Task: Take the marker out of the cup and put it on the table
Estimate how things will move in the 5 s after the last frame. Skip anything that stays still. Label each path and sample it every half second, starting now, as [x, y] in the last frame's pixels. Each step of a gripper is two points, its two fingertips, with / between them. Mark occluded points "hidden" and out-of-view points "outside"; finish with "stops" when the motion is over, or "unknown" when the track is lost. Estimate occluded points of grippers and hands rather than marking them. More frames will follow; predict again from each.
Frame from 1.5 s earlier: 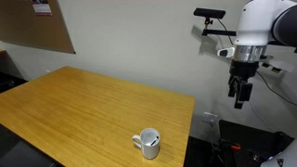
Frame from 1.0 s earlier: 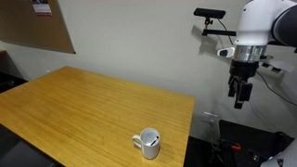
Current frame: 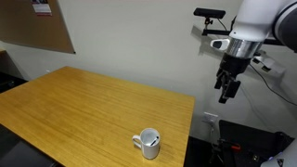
gripper: [216, 89]/[221, 102] [208, 82]/[214, 97] [199, 82]/[204, 99] [190, 88]/[195, 106] [185, 96]/[191, 115] [183, 99]/[189, 118] [180, 99]/[185, 118] [176, 104]/[180, 123] [169, 105]/[172, 123] [165, 113]/[168, 130] [163, 117]/[166, 132]

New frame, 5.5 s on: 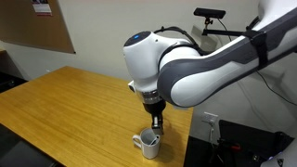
gripper: [160, 119]/[160, 133] [156, 122]/[155, 134] [153, 125]/[152, 136] [152, 129]/[152, 137] [151, 130]/[150, 138] [150, 131]/[149, 138] [152, 132]/[151, 140] [153, 135]/[152, 142] [154, 136]/[154, 143] stops

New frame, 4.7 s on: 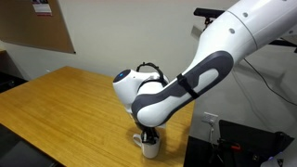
black and white marker: [152, 143] [152, 143] [152, 143] [152, 142] [152, 138] [152, 133] [154, 126] [159, 117] [161, 107] [156, 102] [147, 97]
gripper: [155, 137]/[154, 144] [156, 138]/[155, 143] [156, 139]/[156, 141] [156, 137]/[156, 139] [158, 133]/[158, 135] [157, 127]/[157, 129] [161, 121]/[160, 124] [168, 112]/[168, 114] [168, 105]/[167, 106] [164, 101]/[162, 102] [153, 97]/[152, 98]

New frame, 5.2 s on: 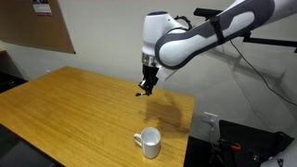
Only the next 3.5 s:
black and white marker: [142, 94] [136, 91] [129, 88] [126, 91] [124, 97] [137, 121] [137, 122] [137, 124]
gripper: [149, 93]/[147, 94] [141, 87]/[139, 88] [135, 86]/[133, 87] [132, 90]/[130, 91] [127, 93]/[126, 94] [130, 92]/[123, 97] [136, 90]/[125, 99] [144, 89]/[133, 98]

